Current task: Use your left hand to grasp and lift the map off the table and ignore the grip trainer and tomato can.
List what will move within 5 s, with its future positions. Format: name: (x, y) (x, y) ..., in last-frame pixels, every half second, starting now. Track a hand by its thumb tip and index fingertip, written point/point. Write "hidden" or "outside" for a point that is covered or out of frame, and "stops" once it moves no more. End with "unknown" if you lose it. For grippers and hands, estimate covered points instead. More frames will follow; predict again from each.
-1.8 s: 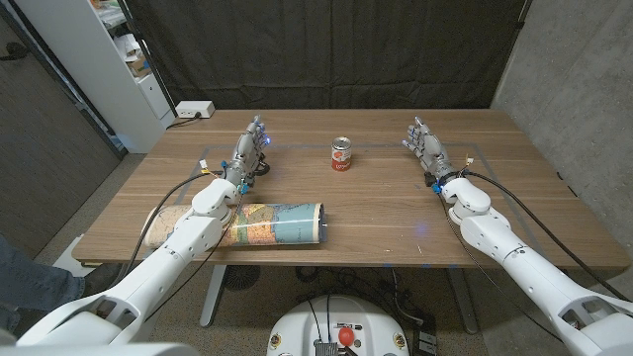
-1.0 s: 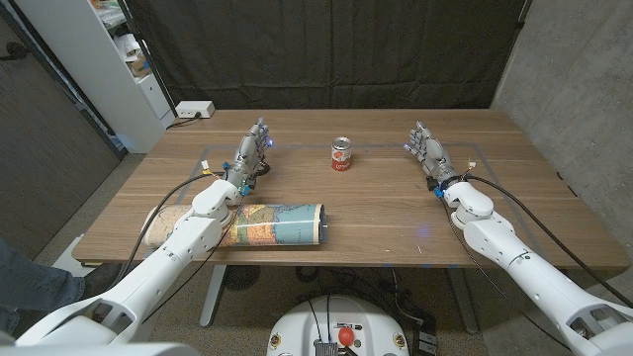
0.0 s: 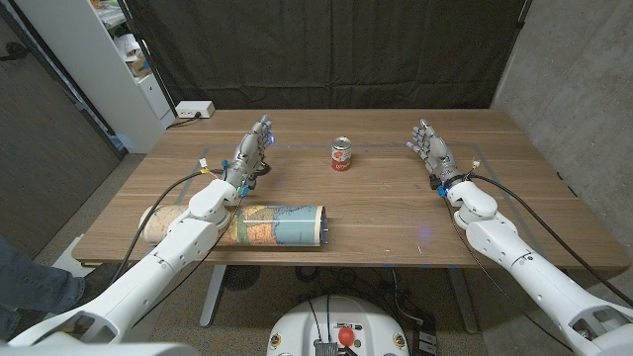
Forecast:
left robot hand: (265, 115)/(270, 122) (263, 113)/(267, 120) (262, 110)/(266, 117) (262, 108)/(265, 115) (260, 109)/(264, 113) (257, 111)/(261, 113) (255, 113)/(259, 113) (252, 115)/(256, 113) (248, 117)/(252, 113) (246, 120)/(250, 115) (246, 123)/(251, 116)

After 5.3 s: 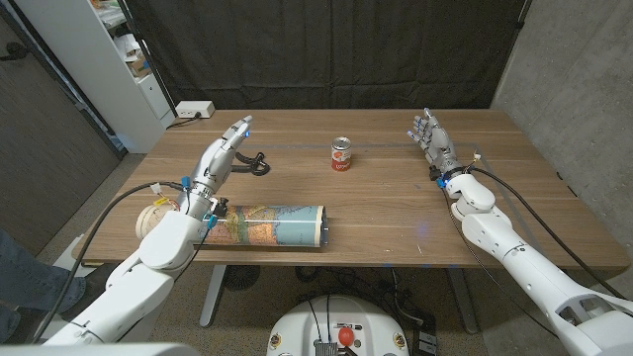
left robot hand: (247, 125)/(251, 117) (251, 129)/(253, 119) (250, 132)/(252, 121) (249, 136)/(250, 122) (248, 139)/(249, 123) (246, 144)/(245, 126) (242, 150)/(239, 131) (241, 155)/(235, 133) (244, 158)/(233, 133) (247, 164)/(231, 135) (249, 169)/(228, 136)

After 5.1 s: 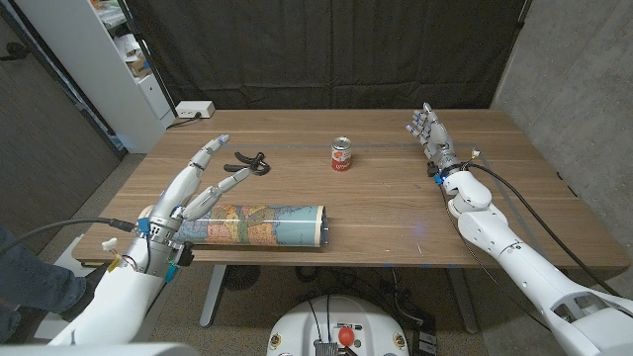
left robot hand: (249, 170)/(228, 136) (253, 177)/(228, 139) (256, 183)/(229, 142) (259, 188)/(231, 144) (261, 193)/(232, 145) (260, 199)/(232, 147) (258, 209)/(231, 153) (257, 220)/(231, 159) (256, 229)/(233, 167) (251, 233)/(232, 170) (245, 234)/(229, 172)

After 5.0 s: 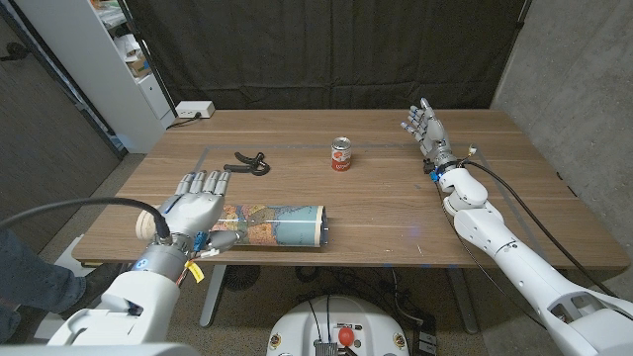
left robot hand: (245, 234)/(229, 172) (245, 237)/(234, 177) (248, 239)/(237, 179) (251, 240)/(241, 180) (253, 240)/(245, 182) (256, 241)/(248, 185) (258, 242)/(251, 188) (259, 242)/(255, 190) stops

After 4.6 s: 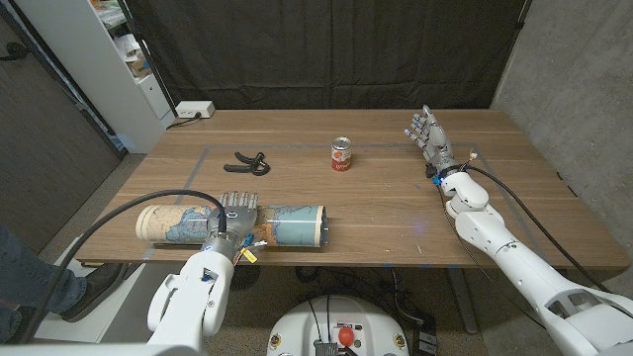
rolled world map: (231, 225) (231, 224) (231, 222) (231, 222) (230, 222) (228, 222) (226, 222) (226, 222) (224, 222) (219, 222) (209, 228)
left robot hand: (257, 242)/(257, 194) (259, 242)/(257, 192) (262, 240)/(258, 192) (264, 238)/(258, 194) (265, 237)/(256, 196) (265, 237)/(255, 198) (264, 236)/(253, 200) (261, 232)/(252, 202) (261, 229)/(252, 201) (256, 226)/(250, 199) (253, 222)/(245, 195)

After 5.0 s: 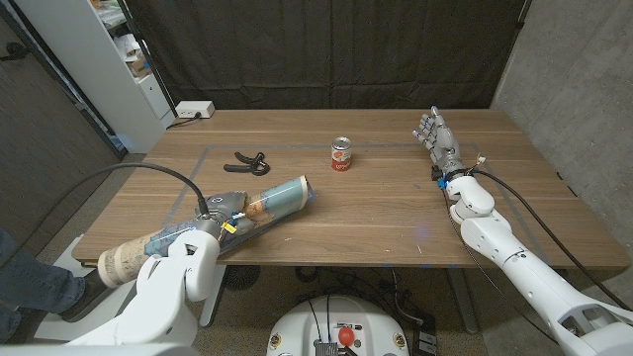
rolled world map: (209, 228) (205, 228) (211, 223) (219, 214) (223, 205) (222, 200) (222, 196) (223, 191) (226, 186) (230, 182) (230, 177)
left robot hand: (253, 222)/(245, 195) (250, 221)/(243, 192) (252, 217)/(247, 188) (256, 210)/(251, 181) (258, 201)/(255, 172) (258, 196)/(256, 167) (257, 191)/(256, 161) (259, 186)/(258, 156) (262, 181)/(260, 151) (264, 175)/(262, 146) (265, 169)/(263, 140)
right robot hand: (434, 107)/(423, 116) (435, 107)/(424, 116) (436, 107)/(425, 116) (438, 106)/(427, 115) (439, 103)/(428, 112) (440, 102)/(430, 110) (442, 100)/(431, 109) (443, 99)/(433, 108) stops

